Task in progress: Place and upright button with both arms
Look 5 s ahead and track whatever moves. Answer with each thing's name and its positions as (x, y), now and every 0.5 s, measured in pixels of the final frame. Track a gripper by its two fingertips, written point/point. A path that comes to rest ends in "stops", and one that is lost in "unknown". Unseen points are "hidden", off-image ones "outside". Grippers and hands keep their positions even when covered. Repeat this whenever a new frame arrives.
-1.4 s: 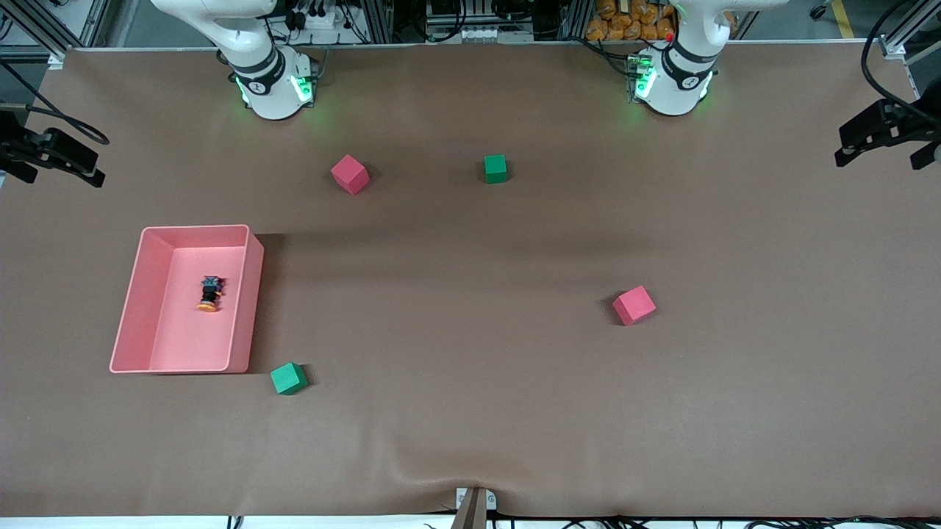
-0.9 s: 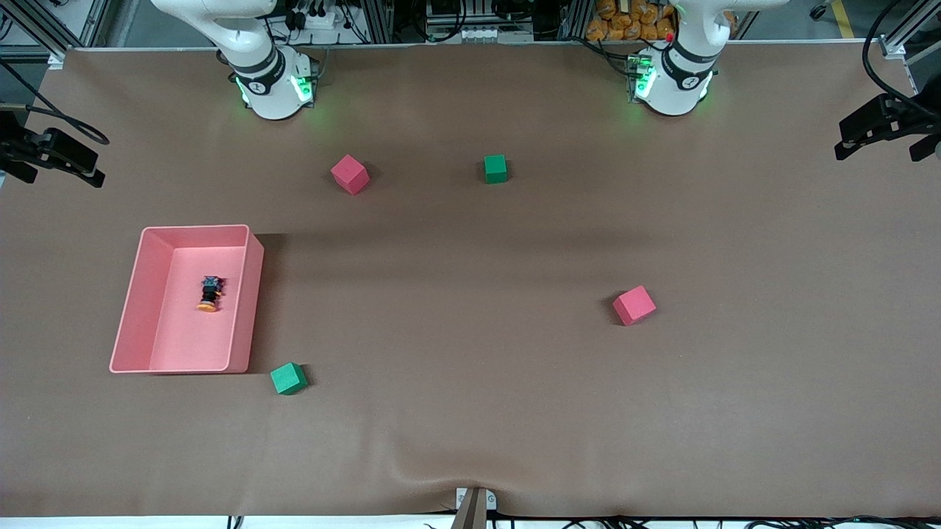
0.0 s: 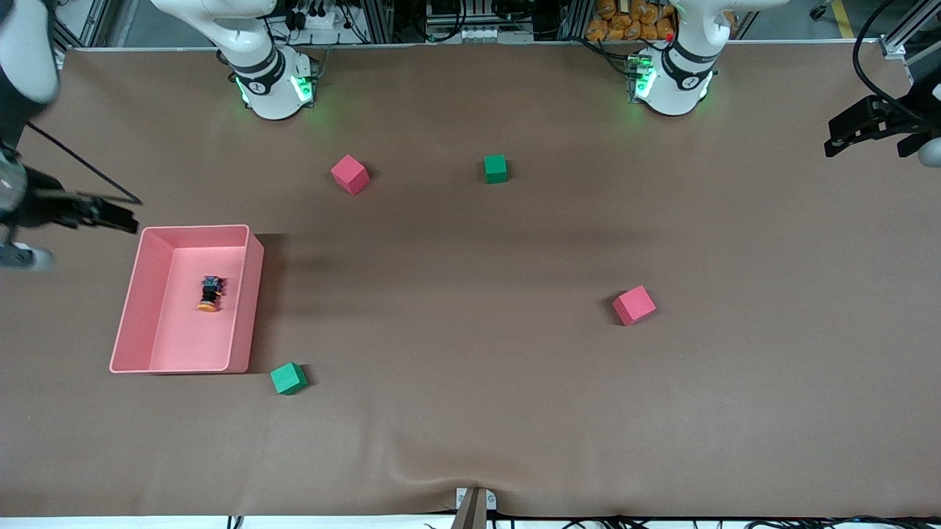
black push button with orange cap: (210, 292) (210, 292) (210, 292) (207, 292) (198, 292) (190, 292) (205, 291) (288, 287) (412, 279) (503, 273) (504, 272)
robot's left gripper: (829, 152)/(897, 151) (832, 152)/(900, 151) (835, 151)/(903, 150) (829, 156)/(897, 156) (814, 164)/(880, 165) (811, 165)/(878, 167) (815, 169)/(881, 169) (812, 168)/(878, 168) (780, 174)/(842, 177) (688, 190)/(742, 192) (640, 201)/(687, 202)
robot's right gripper: (80, 224)/(134, 228) (120, 269)/(165, 273) (166, 287)/(203, 290) (178, 293)/(213, 296) (187, 298)/(218, 300) (197, 300)/(210, 301) (170, 301)/(184, 301) (286, 303)/(302, 304) (445, 301)/(460, 302) (496, 278)/(510, 277) (489, 283)/(512, 281)

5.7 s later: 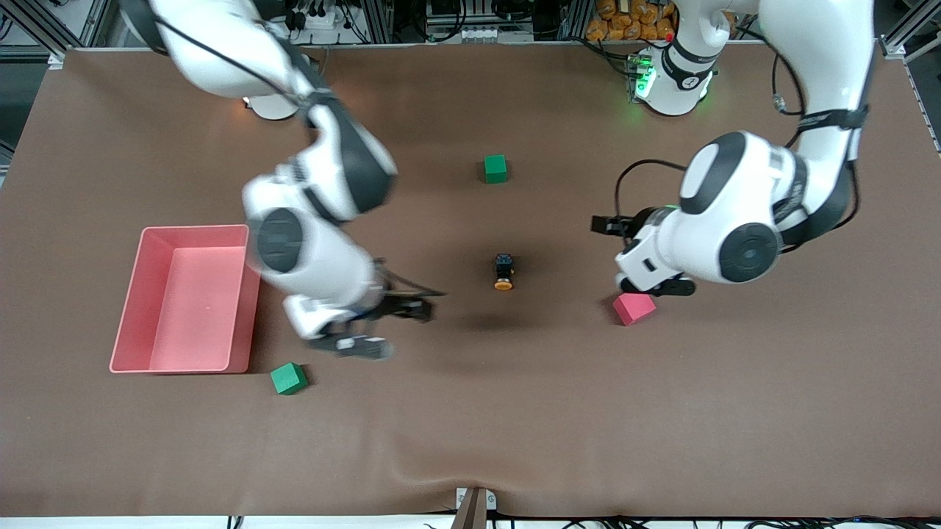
black push button with orange cap: (504, 272) hidden hidden hidden hidden hidden hidden hidden hidden hidden (440, 291)
robot's left gripper: (599, 223)/(644, 225) (544, 250)/(586, 253) (503, 257)/(543, 257) (492, 262)/(530, 262) (487, 261)/(522, 262) (489, 263)/(520, 264) (494, 263)/(513, 263) (494, 264)/(511, 263) (481, 277)/(497, 274) (457, 297)/(474, 293) (438, 297)/(456, 294)
robot's right gripper: (378, 311)/(424, 317) (200, 293)/(247, 301) (66, 216)/(120, 233) (55, 177)/(105, 195) (50, 180)/(105, 193) (42, 180)/(103, 187) (38, 177)/(102, 181) stops

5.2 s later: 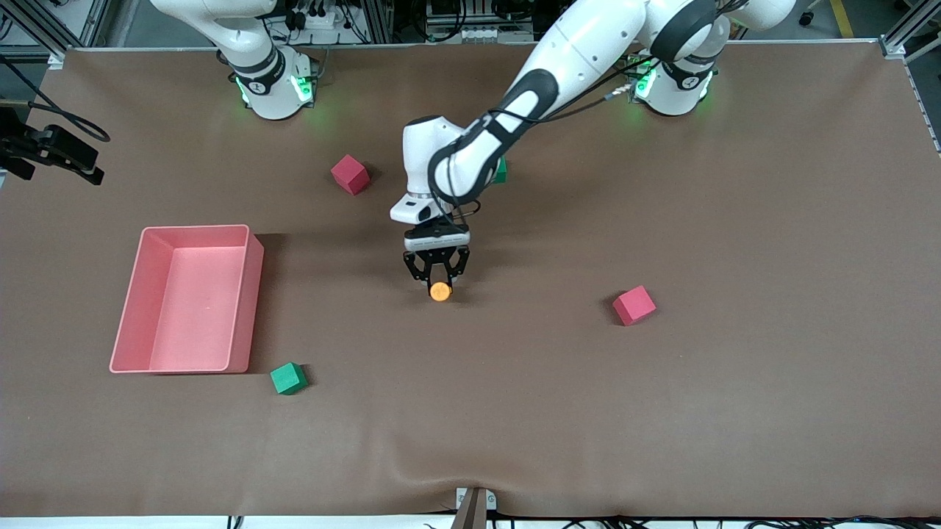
robot's left gripper: (431, 295)/(449, 292) (433, 295)/(450, 294) (430, 290)/(450, 289) (407, 263)/(444, 256) (398, 208)/(434, 191) (452, 191)/(492, 164) (581, 185)/(630, 154) (760, 140)/(828, 125) (817, 160)/(882, 152) (796, 191)/(857, 185) (804, 184)/(868, 182)

